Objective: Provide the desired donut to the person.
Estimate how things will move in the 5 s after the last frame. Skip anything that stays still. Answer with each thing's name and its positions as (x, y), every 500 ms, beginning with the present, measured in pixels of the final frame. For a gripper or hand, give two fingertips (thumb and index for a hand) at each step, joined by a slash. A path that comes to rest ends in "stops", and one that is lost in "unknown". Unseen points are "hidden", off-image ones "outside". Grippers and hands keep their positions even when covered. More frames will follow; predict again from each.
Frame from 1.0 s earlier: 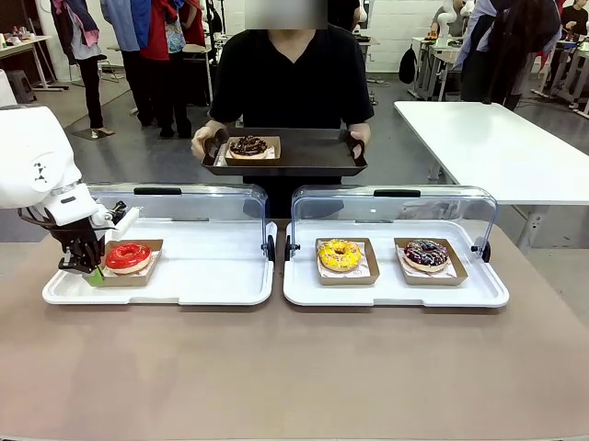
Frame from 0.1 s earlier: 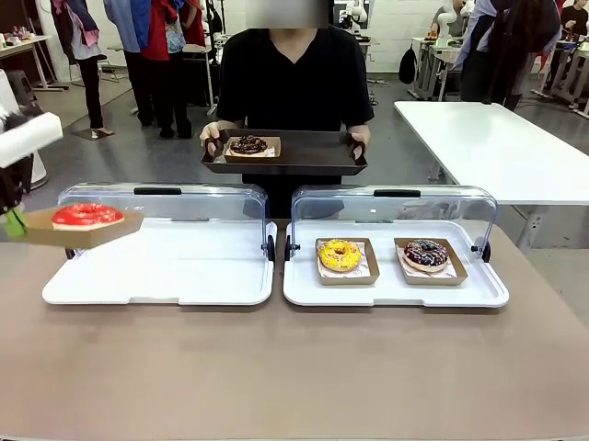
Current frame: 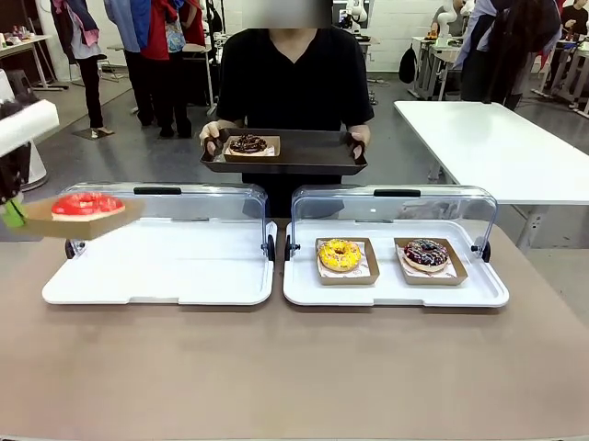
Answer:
red glazed donut in cardboard box: (80, 215) (107, 171) (107, 172) (107, 170) (155, 135) (265, 137) (302, 152) (300, 154) (299, 156) stops
chocolate donut in cardboard box: (251, 148) (240, 145) (223, 165) (219, 168) (217, 170) (218, 171) (218, 169) (219, 166) stops
black serving tray with handles: (284, 152) (275, 151) (263, 166) (260, 169) (259, 171) (259, 172) (259, 170) (260, 168) stops
human hand on the left: (217, 135)/(212, 152) (209, 133)/(199, 149) (190, 145)/(179, 159) (186, 148)/(175, 162) (183, 150)/(172, 164) (184, 151)/(173, 165) (185, 150)/(173, 164) stops
human hand on the right: (353, 135)/(356, 154) (354, 132)/(356, 154) (353, 147)/(352, 171) (354, 150)/(352, 174) (354, 151)/(352, 175) (354, 152)/(352, 175) (354, 150)/(352, 174) (355, 148)/(353, 171) stops
robot's left gripper: (20, 216)/(20, 216) (50, 181)/(51, 180) (51, 181)/(51, 180) (51, 180)/(51, 179) (101, 144)/(101, 144) (233, 140)/(233, 140) (280, 154)/(281, 154) (276, 167)/(276, 167) (274, 172)/(279, 158) (274, 174)/(280, 155) (271, 173)/(279, 150)

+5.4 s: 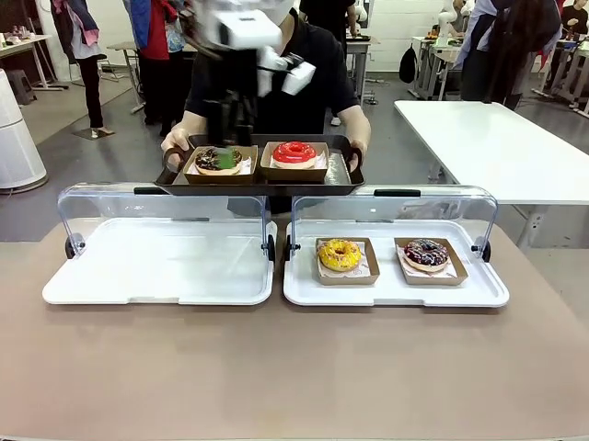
red glazed donut in cardboard box: (294, 161) (296, 153) (320, 136) (370, 124) (418, 116) (444, 114) (464, 124) (480, 136) (492, 144) (496, 150) (496, 150)
chocolate donut in cardboard box: (220, 164) (225, 154) (256, 138) (324, 132) (401, 128) (455, 127) (487, 138) (506, 150) (518, 159) (522, 165) (522, 165)
black serving tray with handles: (260, 165) (264, 158) (291, 143) (348, 133) (407, 125) (446, 124) (472, 134) (489, 146) (500, 154) (504, 160) (504, 160)
human hand on the left: (187, 148)/(175, 163) (190, 141)/(179, 156) (217, 130)/(210, 145) (278, 129)/(281, 142) (355, 129)/(369, 139) (421, 132)/(437, 141) (465, 146)/(478, 154) (490, 160)/(501, 167) (506, 167)/(515, 175) (511, 173)/(521, 182) (511, 173)/(521, 182)
human hand on the right: (353, 145)/(352, 167) (353, 140)/(353, 161) (368, 126)/(369, 144) (400, 113)/(398, 126) (426, 102)/(417, 108) (432, 97)/(425, 103) (440, 107)/(433, 114) (454, 121)/(446, 127) (467, 130)/(458, 136) (471, 136)/(462, 141) (471, 136)/(462, 141)
robot's left gripper: (214, 166)/(235, 146) (12, 198)/(62, 166) (13, 225)/(51, 190) (14, 225)/(52, 190) (21, 196)/(52, 164) outside outside stops

